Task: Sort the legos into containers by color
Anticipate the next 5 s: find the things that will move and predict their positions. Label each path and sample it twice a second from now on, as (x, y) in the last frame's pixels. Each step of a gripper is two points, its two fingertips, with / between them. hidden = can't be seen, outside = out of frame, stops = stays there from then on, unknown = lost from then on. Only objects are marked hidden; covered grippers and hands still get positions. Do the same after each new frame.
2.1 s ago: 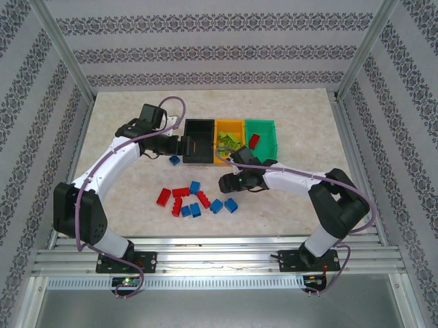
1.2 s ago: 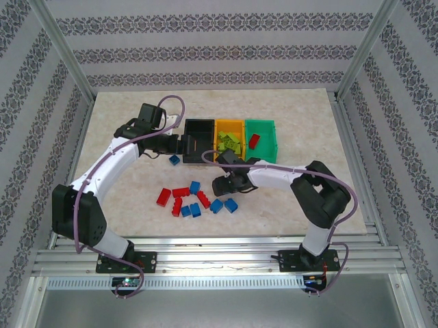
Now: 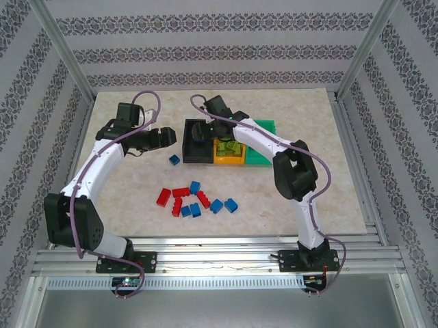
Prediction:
blue lego brick: (231, 205) (231, 205) hidden hidden hidden hidden hidden (205, 137) stops
robot's left gripper: (157, 143)/(174, 139) (158, 141)/(174, 137) (162, 144)/(177, 139) (162, 145)/(178, 140) (162, 145)/(178, 141) (161, 144)/(177, 140) (157, 144)/(173, 139) (154, 148)/(171, 143) (145, 151)/(162, 147) (152, 161)/(169, 157) (157, 164)/(174, 161)
robot's right gripper: (196, 134)/(209, 132) (202, 171)/(215, 167) (224, 200)/(236, 194) (228, 211)/(240, 205) (227, 209)/(234, 205) (215, 180)/(221, 177) (192, 146)/(202, 143) (207, 162)/(217, 157) (229, 173)/(240, 169) (229, 166)/(239, 163) (229, 166)/(239, 162)

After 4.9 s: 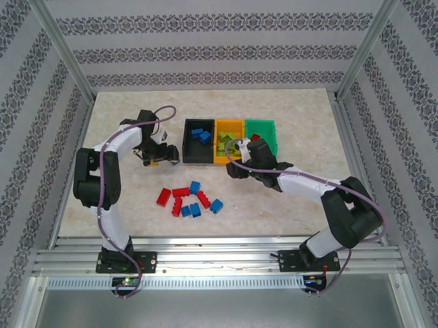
robot's left gripper: (158, 164)/(175, 161) (164, 165)/(181, 163) (166, 161)/(182, 161) (168, 156)/(183, 157) (170, 157)/(180, 160) (169, 157)/(180, 160) (168, 155)/(179, 159) (168, 155)/(180, 159) (168, 160)/(180, 164) (166, 162)/(177, 166) (169, 163)/(181, 167)

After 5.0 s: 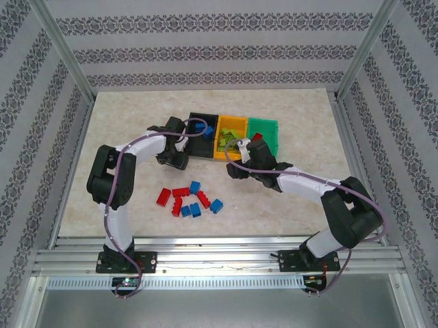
blue lego brick: (201, 127) (201, 127) (201, 127) (201, 127) (201, 127) (201, 127) (201, 127) (201, 127) (195, 130) (183, 136) (182, 137)
blue lego brick: (207, 132) (207, 132) (207, 132) (207, 132) (207, 132) (207, 132) (207, 132) (207, 132) (202, 135) (192, 141) (190, 141)
blue lego brick: hidden hidden hidden hidden (174, 160) hidden hidden hidden (191, 136) (179, 143) (179, 143)
red lego brick: (256, 139) (256, 139) (256, 139) (256, 139) (256, 139) (256, 139) (256, 139) (256, 139) (251, 141) (241, 145) (240, 146)
black bin: (201, 135) (201, 135) (201, 135) (201, 135) (201, 135) (201, 135) (201, 135) (201, 135) (195, 139) (184, 146) (183, 147)
yellow bin with lime bricks: (231, 138) (231, 138) (231, 138) (231, 138) (231, 138) (231, 138) (231, 138) (231, 138) (225, 141) (215, 146) (214, 147)
green bin: (262, 141) (262, 141) (262, 141) (262, 141) (262, 141) (262, 141) (262, 141) (262, 141) (257, 143) (247, 146) (246, 147)
robot's left gripper: (169, 162)/(181, 166) (166, 157)/(180, 161) (169, 160)/(183, 163) (170, 159)/(181, 161) (171, 157)/(178, 159) (169, 136)/(177, 137) (188, 133)/(201, 134) (179, 136)/(193, 138) (170, 147)/(184, 149) (152, 155)/(169, 157) (151, 148)/(168, 148)
robot's right gripper: (229, 166)/(240, 162) (229, 167)/(240, 163) (229, 167)/(240, 163) (228, 168)/(238, 163) (228, 168)/(238, 164) (228, 168)/(239, 164) (232, 166)/(243, 163) (232, 163)/(243, 160) (232, 163)/(243, 160) (230, 164)/(241, 161) (219, 178)/(229, 172)

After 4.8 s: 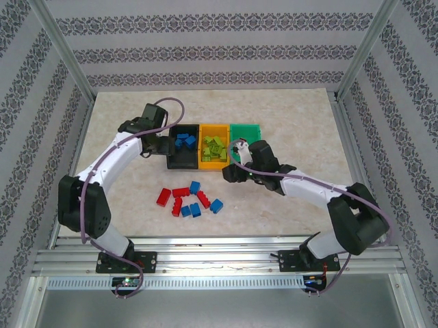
blue lego brick: (216, 206) hidden hidden hidden (206, 186) hidden (190, 148) stops
robot's left gripper: (151, 147)/(168, 149) (152, 151)/(168, 151) (152, 154)/(168, 154) (152, 154)/(168, 154) (151, 153)/(168, 154) (144, 154)/(160, 153) stops
robot's right gripper: (223, 171)/(233, 167) (214, 210)/(229, 198) (212, 215)/(227, 202) (214, 210)/(221, 204) (208, 195)/(214, 190) (187, 160)/(194, 156) (180, 152)/(193, 146) (182, 172)/(197, 160) (190, 186)/(204, 176) (189, 194)/(203, 184) (192, 191)/(205, 180)

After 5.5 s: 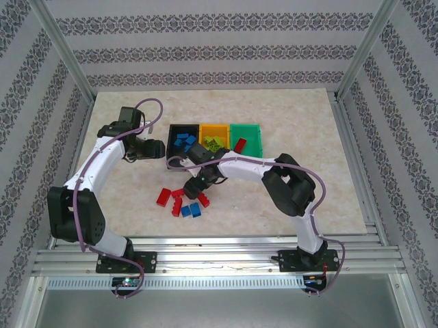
red lego brick: (203, 198) (203, 198) (203, 198) (203, 198) (203, 198) (203, 198) (203, 198) (203, 198) hidden (209, 184) (228, 163)
robot's right gripper: (190, 193)/(203, 182) (194, 191)/(201, 184) (192, 182)/(198, 177) (180, 155)/(188, 150) (177, 155)/(188, 149) (185, 168)/(197, 160) (199, 196)/(210, 188) (197, 200)/(209, 194) (201, 199)/(208, 195) (206, 193)/(210, 191) (225, 165)/(228, 164)

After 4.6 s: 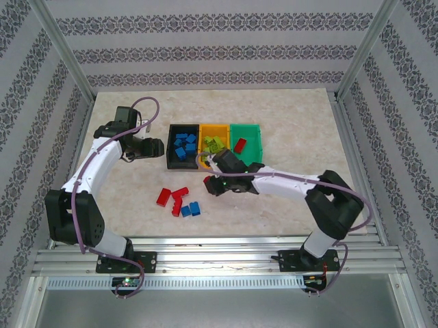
red lego brick: (209, 184) (232, 158) (249, 148) (245, 151) (241, 154) stops
robot's right gripper: (209, 186)/(212, 184) (231, 159)/(235, 158) (249, 148)/(253, 148) (243, 146)/(253, 147) (237, 148)/(247, 147) (207, 174)/(217, 168) (183, 198)/(191, 186) (181, 197)/(187, 183) (180, 198)/(186, 186) (178, 198)/(181, 191) (193, 196)/(197, 190)

